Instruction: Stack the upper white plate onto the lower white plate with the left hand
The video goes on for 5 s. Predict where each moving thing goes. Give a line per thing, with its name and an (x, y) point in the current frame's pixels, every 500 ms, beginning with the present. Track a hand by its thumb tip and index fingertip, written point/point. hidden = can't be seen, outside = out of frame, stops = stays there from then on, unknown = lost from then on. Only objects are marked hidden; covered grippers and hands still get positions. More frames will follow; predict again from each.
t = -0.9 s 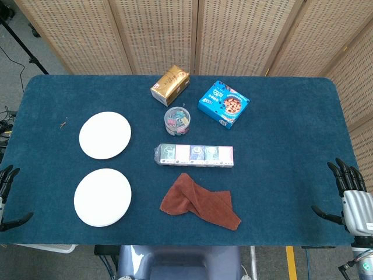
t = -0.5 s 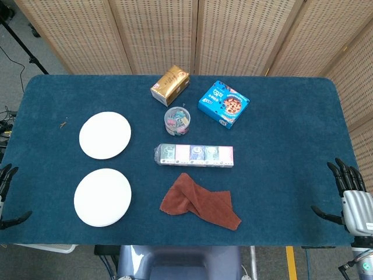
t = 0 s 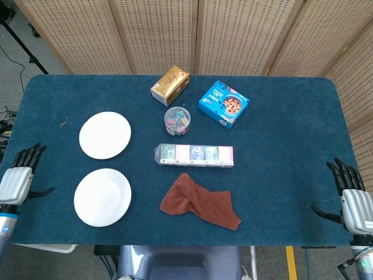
white plate: (105, 135) (105, 135) (105, 135) (105, 135) (105, 135) (105, 135) (103, 135) (99, 143) (99, 155) (108, 163) (116, 175)
left robot hand: (54, 188)/(46, 146) (74, 176)/(70, 138) (89, 166)/(89, 134) (95, 161)/(96, 137) (95, 158)/(98, 146) (92, 156)/(96, 148) (87, 148)/(92, 144) (87, 146)/(94, 148) (90, 151)/(97, 158) (96, 160)/(103, 167) (101, 170)/(109, 178)

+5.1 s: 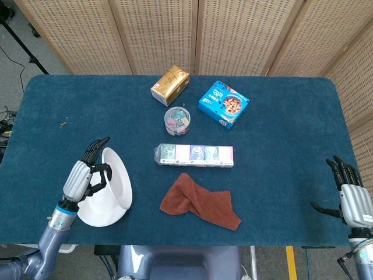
white plate: (117, 178) (100, 190) (100, 188) (93, 202) (90, 206) (90, 208) (91, 208) (91, 206) (97, 200) (102, 197) (102, 197)
left robot hand: (102, 171)/(110, 180) (86, 183)/(93, 191) (88, 202)/(96, 170) (72, 219)/(85, 173) (67, 226)/(82, 185) (66, 231)/(82, 192) (69, 247)/(89, 207) (77, 255)/(102, 215) (87, 248)/(110, 211) (90, 243)/(112, 206) (84, 236)/(103, 196)

